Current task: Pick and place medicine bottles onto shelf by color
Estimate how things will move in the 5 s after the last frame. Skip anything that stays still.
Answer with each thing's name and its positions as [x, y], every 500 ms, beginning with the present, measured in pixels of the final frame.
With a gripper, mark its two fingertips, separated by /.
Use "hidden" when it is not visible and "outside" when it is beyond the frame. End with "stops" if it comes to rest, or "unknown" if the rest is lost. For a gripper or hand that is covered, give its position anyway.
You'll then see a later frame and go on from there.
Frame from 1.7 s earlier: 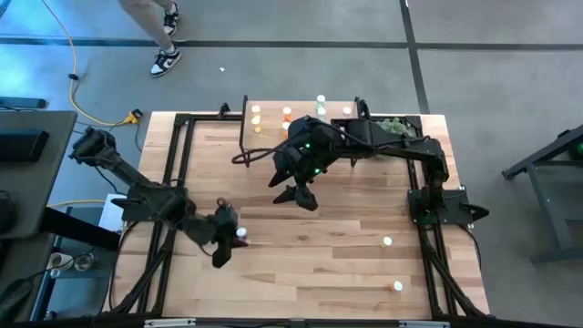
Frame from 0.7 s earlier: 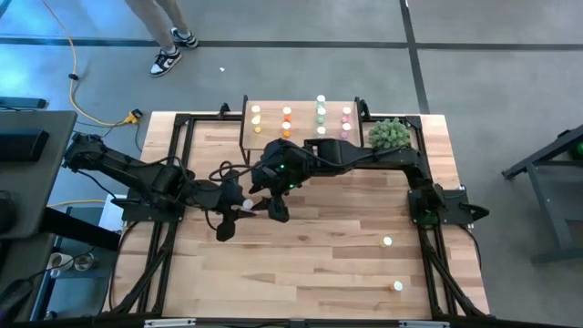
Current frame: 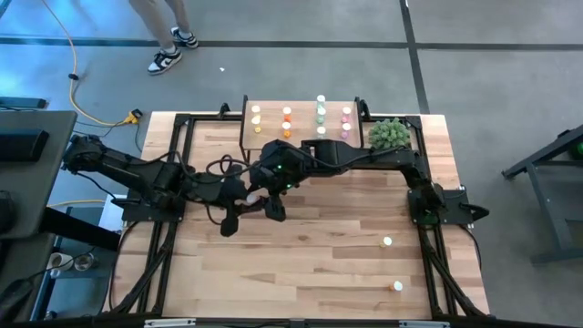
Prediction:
pink bottle with white cap: [254, 201] [254, 200] [254, 200] [255, 198] [264, 182] [285, 136] [322, 87] [345, 69] [356, 67] [374, 67] [390, 78]
robot's left gripper: [261, 203]/[261, 209] [261, 201]/[261, 207] [262, 200]/[262, 207] [261, 199]/[262, 208] [259, 191]/[260, 206] [255, 164]/[259, 178] [246, 136]/[254, 149] [238, 122]/[248, 133] [234, 114]/[245, 124] [233, 110]/[244, 119] [233, 109]/[244, 119]
robot's right gripper: [250, 209]/[249, 194] [251, 207]/[250, 196] [251, 204]/[251, 197] [251, 202]/[251, 195] [260, 186]/[260, 179] [279, 138]/[280, 129] [320, 77]/[322, 68] [339, 63]/[341, 57] [350, 65]/[352, 61] [367, 65]/[369, 60] [383, 76]/[387, 72]

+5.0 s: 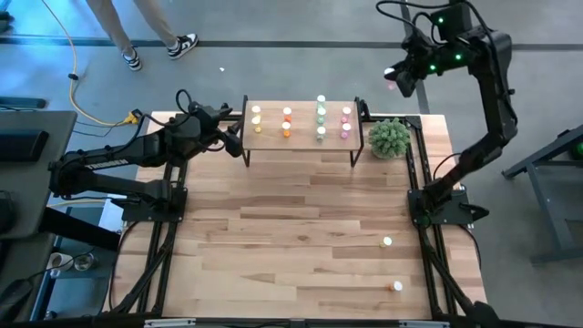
pink bottle with white cap: [390, 78] [400, 84] [396, 97] [380, 97] [368, 95] [353, 89] [346, 97] [346, 100] stops
robot's right gripper: [383, 76]/[387, 72] [392, 77]/[398, 72] [391, 99]/[397, 94] [376, 93]/[382, 89] [368, 90]/[372, 85] [352, 87]/[354, 83] [344, 94]/[345, 90] [343, 98]/[345, 94] stops

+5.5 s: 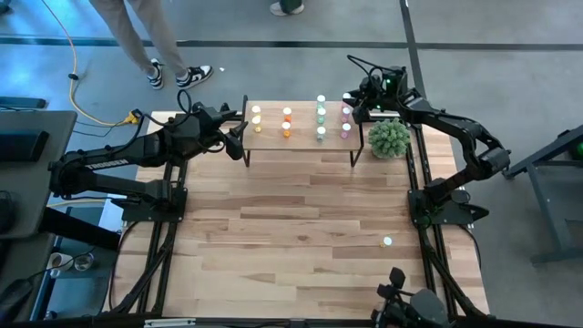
robot's left gripper: [237, 112]/[247, 122] [237, 112]/[247, 122] [237, 112]/[247, 122] [237, 114]/[247, 124] [239, 118]/[248, 130] [242, 121]/[250, 134] [241, 124]/[249, 137] [243, 130]/[250, 142] [247, 136]/[252, 149] stops
robot's right gripper: [342, 101]/[345, 97] [341, 103]/[345, 97] [341, 97]/[345, 90] [344, 86]/[348, 80] [346, 102]/[350, 96] [362, 148]/[366, 145] [368, 187]/[373, 185] [374, 213]/[379, 210] [384, 240]/[387, 235] [386, 242]/[393, 233] [391, 250]/[400, 240]

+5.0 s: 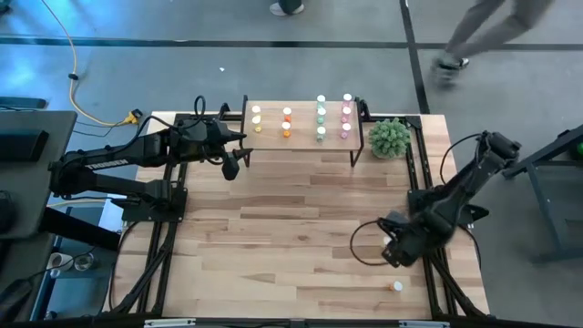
yellow bottle with white cap: [385, 242] [385, 242] [385, 242] [385, 242] [385, 242] [385, 242] [375, 242] [354, 240] [325, 226] [306, 211] [299, 202]
robot's left gripper: [247, 136]/[252, 149] [246, 137]/[252, 149] [246, 137]/[252, 149] [246, 137]/[253, 149] [246, 137]/[253, 149] [246, 137]/[252, 149] [247, 138]/[253, 149] [252, 152]/[254, 164] [253, 166]/[252, 179] [256, 176]/[251, 190] [257, 175]/[254, 189]
robot's right gripper: [392, 250]/[400, 241] [389, 256]/[397, 247] [385, 255]/[395, 248] [381, 251]/[391, 243] [377, 244]/[387, 238] [380, 243]/[384, 240] [375, 246]/[379, 244] [345, 245]/[348, 242] [311, 235]/[313, 232] [295, 219]/[296, 216] [293, 210]/[294, 207]

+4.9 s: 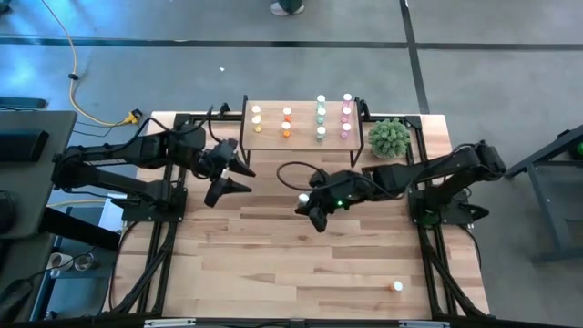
yellow bottle with white cap: [302, 201] [290, 205] [284, 206] [282, 205] [281, 204] [280, 203] [280, 202] [279, 194] [272, 169] [252, 146] [252, 143]
robot's left gripper: [255, 177]/[252, 190] [268, 178]/[265, 192] [278, 195]/[275, 209] [281, 195]/[278, 209] [281, 196]/[278, 207] [281, 198]/[280, 205] [281, 198]/[279, 205] [281, 191]/[280, 199] [276, 166]/[277, 174] [249, 133]/[253, 139] [252, 135]/[257, 140]
robot's right gripper: [296, 211]/[297, 207] [286, 215]/[287, 211] [279, 215]/[280, 211] [275, 214]/[276, 210] [273, 214]/[274, 209] [273, 213]/[274, 209] [273, 214]/[274, 208] [278, 207]/[282, 197] [287, 183]/[291, 173] [321, 118]/[327, 107] [350, 81]/[359, 71]

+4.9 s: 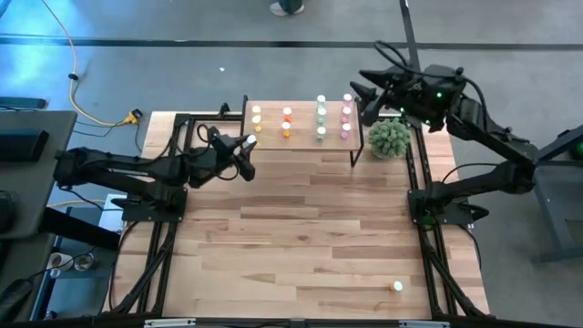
robot's left gripper: [251, 136]/[256, 141] [256, 132]/[261, 137] [255, 132]/[260, 137] [255, 132]/[260, 137] [252, 130]/[260, 138] [251, 128]/[260, 137] [247, 124]/[255, 133] [254, 137]/[258, 149] stops
robot's right gripper: [349, 84]/[357, 74] [351, 79]/[360, 69] [351, 79]/[360, 69] [351, 79]/[360, 68] [351, 79]/[359, 69] [351, 79]/[359, 69] [350, 99]/[357, 89] [355, 155]/[363, 148] [359, 207]/[367, 200] [371, 237]/[380, 229] [392, 257]/[400, 248]

